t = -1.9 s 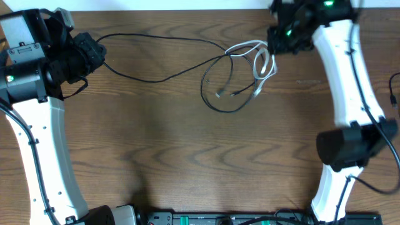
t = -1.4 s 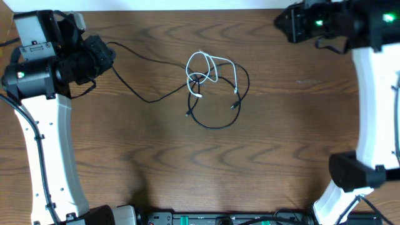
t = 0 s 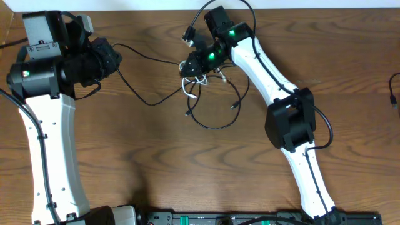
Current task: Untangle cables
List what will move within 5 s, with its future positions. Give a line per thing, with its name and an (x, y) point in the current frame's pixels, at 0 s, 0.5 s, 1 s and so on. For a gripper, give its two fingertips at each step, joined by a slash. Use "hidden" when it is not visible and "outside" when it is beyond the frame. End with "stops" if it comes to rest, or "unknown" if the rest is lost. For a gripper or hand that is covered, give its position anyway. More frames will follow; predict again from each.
white cable: (198, 75) (229, 41) (264, 82) (275, 110) (251, 121) stops
long black cable: (191, 86) (197, 70) (195, 90) (193, 104) (190, 111) stops
robot's left gripper: (119, 57)/(120, 56) (117, 59)/(118, 58) (114, 69)/(115, 69) (105, 85)/(118, 79) (126, 76)/(143, 67) (140, 70)/(155, 64) (150, 72)/(167, 67) (163, 78)/(178, 73) (168, 77)/(183, 72) (187, 87)/(202, 83) (197, 92)/(212, 91)
robot's right gripper: (182, 74)/(182, 74) outside (319, 0)/(319, 0) (341, 34)/(341, 34) (272, 60)/(285, 58) (247, 85)/(257, 82) (238, 120)/(247, 116) (230, 125)/(238, 119) (236, 117)/(236, 117) (250, 82)/(250, 82) (245, 95)/(257, 92)

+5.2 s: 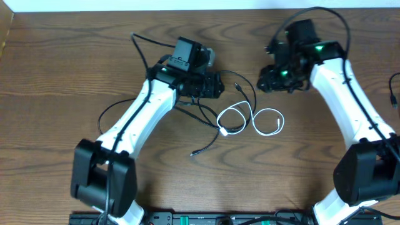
white cable: (249, 120) (249, 120) (249, 119) (239, 106) (230, 94) (219, 93) (208, 93) (197, 92) (231, 101) (238, 99) (238, 99)
long black cable: (190, 111) (190, 111) (190, 111) (188, 107) (186, 102) (186, 101) (186, 101) (186, 100) (190, 102) stops
robot's left gripper: (209, 88)/(223, 89) (232, 102)/(246, 107) (237, 106)/(239, 107) (229, 84)/(230, 84) (229, 88)/(230, 88) (220, 82)/(221, 82) (191, 83)/(191, 82) (143, 89)/(145, 88) (137, 90)/(152, 82) (151, 88)/(165, 80) (151, 89)/(164, 81)
robot's right gripper: (257, 86)/(270, 85) (274, 81)/(288, 82) (273, 82)/(288, 83) (254, 92)/(267, 89) (233, 103)/(244, 96) (226, 109)/(234, 100) (233, 95)/(233, 95) (243, 101)/(243, 101) (262, 53)/(262, 53) (246, 71)/(256, 68) (221, 108)/(231, 103)

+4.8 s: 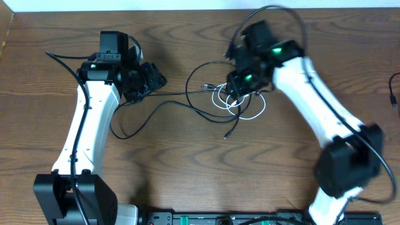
white cable: (238, 99) (238, 100) (235, 99) (235, 100) (234, 97) (234, 96) (234, 96) (234, 96) (234, 97) (230, 111) (220, 94)
long black cable: (190, 102) (190, 102) (190, 102) (190, 102) (189, 101) (189, 101) (189, 101) (189, 101) (189, 101) (187, 106) (178, 105)
robot's left gripper: (152, 89)/(165, 81) (150, 88)/(163, 80) (149, 89)/(162, 80) (149, 89)/(162, 80) (149, 87)/(162, 78) (147, 87)/(164, 77) (139, 88)/(161, 73) (127, 88)/(148, 71) stops
robot's right gripper: (226, 93)/(236, 90) (220, 113)/(230, 107) (217, 112)/(225, 104) (225, 110)/(225, 110) (235, 42)/(235, 42) (270, 38)/(277, 36) (236, 89)/(248, 83) (216, 112)/(224, 104) (217, 114)/(225, 105) (220, 123)/(220, 123) (205, 102)/(205, 102)

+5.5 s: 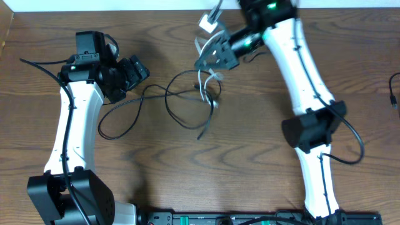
white cable: (208, 70) (266, 63) (324, 56) (306, 50) (378, 79) (390, 86) stops
long black cable: (168, 104) (175, 101) (183, 99) (186, 97) (186, 97) (186, 97) (186, 97) (186, 97) (186, 97) (186, 97) (192, 94)
robot's left gripper: (127, 89)/(148, 72) (127, 89)/(148, 73) (127, 90)/(148, 73) (127, 92)/(148, 75) (137, 97)/(159, 82) (143, 89)/(164, 76) (124, 75)/(148, 64) (122, 81)/(147, 69) stops
robot's right gripper: (198, 64)/(198, 64) (272, 4)/(272, 4) (344, 10)/(344, 10) (341, 37)/(341, 37) outside (382, 42)/outside (259, 50)/(283, 42) (195, 101)/(209, 79) (198, 116)/(206, 99) (205, 109)/(211, 99) (214, 102)/(220, 96)

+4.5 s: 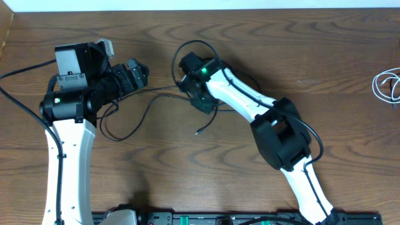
long black cable: (186, 97) (192, 94) (206, 91) (293, 74) (317, 70) (319, 70) (319, 70) (324, 71) (346, 76) (372, 89) (383, 94)
robot's right gripper: (205, 109)/(211, 99) (214, 102)/(220, 96) (222, 96)/(222, 96) (346, 43)/(346, 43) outside (311, 49)/(328, 54) (295, 67)/(309, 72) (290, 66)/(298, 67) (361, 77)/(363, 79) (398, 91)/outside outside

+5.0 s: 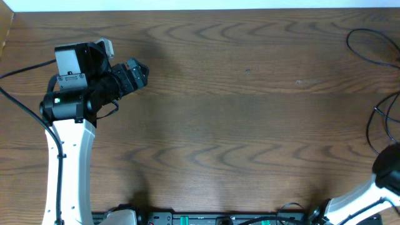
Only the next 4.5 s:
robot's left gripper: (122, 81)/(147, 69) (122, 81)/(147, 70) (122, 81)/(147, 70) (122, 81)/(147, 70) (122, 81)/(147, 70) (122, 81)/(147, 70) (122, 81)/(147, 70) (122, 81)/(147, 70) (119, 82)/(145, 70) (109, 97)/(138, 90)
robot's right gripper: outside (304, 40)/(331, 43) (270, 65)/(309, 52) (304, 68)/(354, 54) (333, 63)/(386, 55) (306, 117)/(347, 112) (290, 128)/(326, 120) stops

